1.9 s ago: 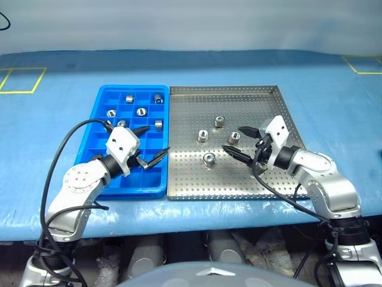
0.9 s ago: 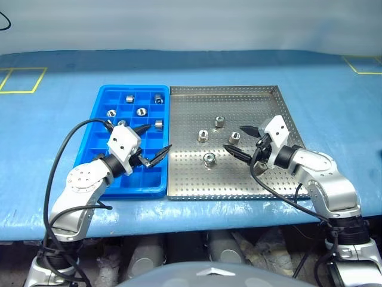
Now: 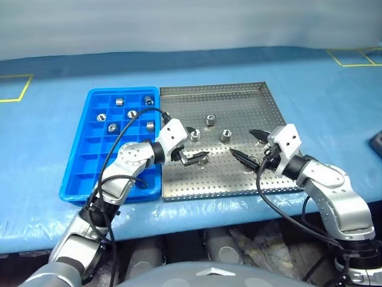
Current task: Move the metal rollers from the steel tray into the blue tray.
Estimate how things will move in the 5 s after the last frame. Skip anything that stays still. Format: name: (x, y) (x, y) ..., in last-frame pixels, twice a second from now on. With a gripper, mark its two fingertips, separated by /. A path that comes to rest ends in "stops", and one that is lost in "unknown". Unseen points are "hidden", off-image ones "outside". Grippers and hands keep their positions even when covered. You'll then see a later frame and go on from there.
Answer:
metal roller: (203, 159) (190, 156) (189, 155) (188, 153) (175, 144) (124, 136) (104, 134) (108, 133) hidden (104, 142) (91, 149)
metal roller: (195, 135) hidden hidden hidden (183, 134) (197, 135) (210, 137) (211, 137) (211, 137) (203, 136) (191, 134)
metal roller: (211, 120) (196, 118) (195, 118) (195, 118) (198, 119) (213, 120) (228, 122) (230, 123) (230, 123) (219, 121) (208, 120)
metal roller: (226, 136) (212, 133) (212, 132) (211, 132) (212, 132) hidden (247, 141) hidden hidden (234, 137) (223, 135)
metal roller: (264, 137) (249, 131) (249, 131) (249, 130) (252, 131) (268, 138) (285, 146) (286, 147) (286, 147) (276, 141) (264, 136)
metal roller: (252, 164) (238, 158) (237, 158) (237, 158) (238, 158) hidden (267, 176) (264, 175) (264, 175) hidden hidden
left gripper: (196, 130)/(209, 152) (192, 141)/(205, 159) (191, 144)/(201, 157) (189, 147)/(197, 155) (177, 139)/(185, 146) (123, 131)/(132, 136) (99, 131)/(111, 132) (102, 130)/(114, 130) (100, 121)/(121, 122) (185, 111)/(197, 123) (180, 116)/(191, 128)
right gripper: (229, 149)/(248, 131) (233, 149)/(253, 131) (232, 147)/(252, 129) (231, 145)/(251, 127) (225, 144)/(244, 125) (199, 155)/(211, 132) (189, 158)/(199, 133) (190, 159)/(200, 135) (191, 158)/(201, 135) (212, 160)/(227, 139) (214, 158)/(230, 138)

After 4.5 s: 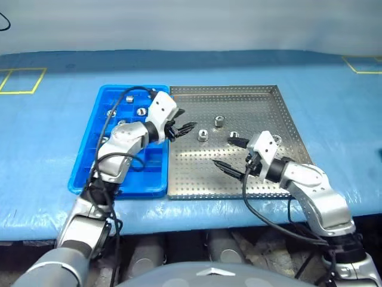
metal roller: (104, 142) (91, 149) (79, 156) (72, 160) hidden hidden (115, 136) hidden hidden (86, 151) (64, 167)
metal roller: (203, 136) (191, 134) (180, 132) (172, 130) (159, 130) (119, 144) (100, 163) (104, 167) (107, 170) (87, 185) (65, 207)
metal roller: (219, 121) (208, 120) (197, 119) (191, 118) (196, 118) (220, 121) (233, 124) (233, 124) (233, 124) (210, 120) hidden
metal roller: (234, 137) (223, 135) (213, 133) (207, 132) (212, 132) hidden (247, 141) hidden hidden (221, 134) (201, 132)
metal roller: (276, 141) (264, 136) (251, 131) (245, 129) (250, 130) (275, 141) (289, 148) (289, 149) (289, 149) (264, 137) (238, 127)
metal roller: hidden hidden hidden (234, 155) (239, 157) hidden (266, 175) (266, 176) (266, 176) (250, 163) (229, 154)
left gripper: (185, 111)/(197, 123) (180, 116)/(191, 128) (176, 122)/(185, 132) (171, 124)/(180, 133) (157, 123)/(170, 133) (116, 138)/(131, 145) (98, 154)/(115, 160) (113, 135)/(132, 147) (128, 117)/(149, 134) (183, 99)/(200, 116) (188, 105)/(201, 119)
right gripper: (212, 160)/(227, 139) (214, 158)/(230, 138) (216, 157)/(232, 137) (214, 157)/(231, 136) (206, 159)/(220, 138) (194, 160)/(204, 137) (190, 163)/(199, 138) (193, 161)/(203, 137) (196, 159)/(207, 135) (215, 160)/(232, 139) (220, 161)/(239, 141)

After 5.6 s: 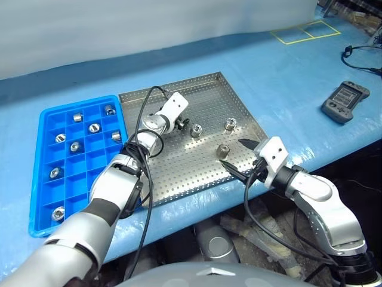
metal roller: (56, 173) (56, 173) (56, 174) hidden hidden hidden hidden (104, 141) (100, 143) stops
metal roller: (58, 213) (59, 213) (59, 214) hidden (79, 193) hidden hidden hidden hidden hidden hidden
metal roller: hidden hidden (178, 112) (152, 115) (124, 132) (118, 148) (124, 153) hidden (116, 154) (115, 158) (113, 160)
metal roller: (196, 130) (195, 131) (195, 131) (204, 132) (218, 134) hidden hidden (241, 142) (236, 140) (233, 138) (229, 136)
metal roller: (230, 124) (231, 124) (231, 124) (240, 127) (266, 138) (283, 146) (282, 145) (279, 142) (275, 140) (273, 140) (272, 139)
metal roller: (223, 151) (224, 151) (223, 151) (231, 154) hidden hidden hidden (261, 168) (257, 167) hidden hidden
left gripper: (180, 111)/(189, 120) (180, 113)/(187, 121) (177, 109)/(187, 117) (151, 108)/(163, 119) (122, 125)/(136, 134) (114, 140)/(130, 147) (115, 142)/(135, 150) (162, 131)/(180, 151) (178, 133)/(192, 157) (178, 139)/(192, 163) (174, 143)/(189, 167)
right gripper: (220, 160)/(238, 140) (219, 160)/(237, 140) (217, 159)/(236, 139) (207, 161)/(221, 140) (192, 163)/(204, 139) (189, 164)/(200, 139) (191, 163)/(202, 139) (214, 140)/(234, 124) (220, 136)/(238, 129) (225, 140)/(239, 132) (222, 139)/(235, 131)

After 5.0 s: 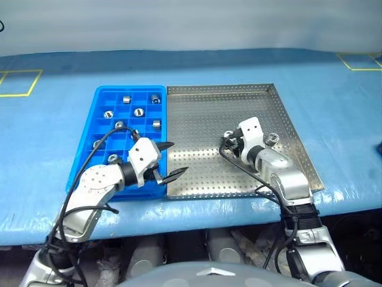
metal roller: (98, 145) (105, 141) (111, 137) (113, 136) (111, 136) (104, 140) (91, 147) (90, 148) (90, 148) (91, 147) (103, 140)
metal roller: (113, 160) (119, 156) (124, 153) (127, 151) (127, 151) hidden hidden hidden hidden hidden (117, 155)
metal roller: (229, 136) (196, 134) (163, 132) (149, 129) (148, 138) hidden (131, 143) (131, 142) (131, 142) (132, 142) (143, 138)
metal roller: (272, 139) (279, 144) (286, 149) (289, 151) (289, 151) hidden (268, 138) (265, 137) (261, 138) (236, 129) (174, 138)
metal roller: hidden hidden (270, 175) (270, 175) (268, 174) (263, 170) (251, 162) (250, 161) (250, 161) (249, 161) hidden
left gripper: (174, 143)/(189, 167) (149, 145)/(168, 165) (124, 146)/(148, 162) (117, 145)/(143, 161) (130, 140)/(154, 157) (161, 129)/(180, 148) (181, 125)/(198, 148) (178, 130)/(195, 151) (177, 129)/(193, 150) (158, 131)/(176, 152) (96, 142)/(122, 160)
right gripper: (222, 139)/(235, 131) (190, 139)/(201, 129) (157, 138)/(168, 126) (143, 135)/(153, 123) (169, 130)/(181, 117) (239, 125)/(259, 117) (258, 136)/(269, 126) (255, 136)/(267, 127) (254, 137)/(265, 128) (229, 133)/(241, 125) (169, 146)/(178, 132)

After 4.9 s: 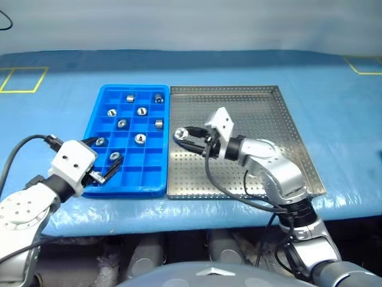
metal roller: (100, 142) (116, 134) (115, 134) (110, 135) (95, 144) (85, 150) (83, 151) (82, 152) (95, 144) (112, 136) (115, 134)
metal roller: hidden (108, 168) (106, 168) (99, 170) (88, 180) (81, 187) (80, 189) (79, 189) hidden (109, 167) (108, 167)
metal roller: (115, 157) (128, 149) (127, 149) hidden (103, 161) (101, 163) (99, 164) (98, 165) (110, 159) (124, 151) (128, 149)
metal roller: (140, 139) (154, 135) (152, 135) (148, 136) (133, 140) (122, 144) (121, 145) (120, 145) (133, 140) (147, 136) (151, 135)
metal roller: (181, 135) (146, 154) (144, 165) (142, 170) hidden hidden hidden hidden (137, 173) (142, 171) (144, 169)
metal roller: hidden (272, 176) (270, 175) hidden (248, 161) (245, 160) (245, 159) (238, 151) (196, 137) (166, 136) (164, 146)
left gripper: (98, 138)/(124, 156) (87, 161)/(115, 176) (94, 156)/(121, 172) (127, 144)/(150, 162) (173, 136)/(190, 158) (194, 140)/(208, 164) (195, 143)/(209, 167) (187, 144)/(201, 168) (147, 146)/(167, 167) (117, 151)/(141, 169) (119, 147)/(144, 164)
right gripper: (176, 142)/(186, 128) (142, 161)/(150, 146) (137, 171)/(145, 152) (166, 153)/(178, 135) (214, 148)/(230, 134) (234, 157)/(250, 146) (237, 160)/(251, 152) (231, 154)/(244, 146) (189, 143)/(200, 131) (160, 143)/(169, 130) (168, 144)/(177, 130)

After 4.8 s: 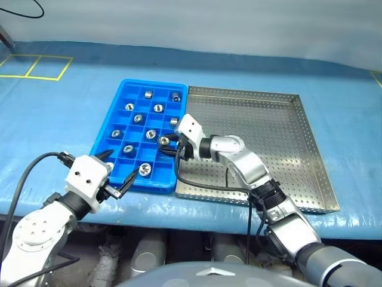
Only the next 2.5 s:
metal roller: (116, 133) (115, 134) (109, 137) (97, 143) stops
metal roller: (151, 135) (152, 136) (148, 137) (139, 139) stops
metal roller: (144, 169) (144, 169) (140, 171) (131, 175) stops
metal roller: (164, 142) (165, 151) (162, 158) (153, 160) stops
left gripper: (113, 150)/(139, 167) (128, 141)/(151, 159) (142, 131)/(163, 149) (153, 121)/(172, 140) stops
right gripper: (158, 149)/(166, 136) (182, 136)/(195, 121) (202, 133)/(219, 116) (215, 142)/(232, 123) (212, 142)/(229, 123) (209, 142)/(226, 122)

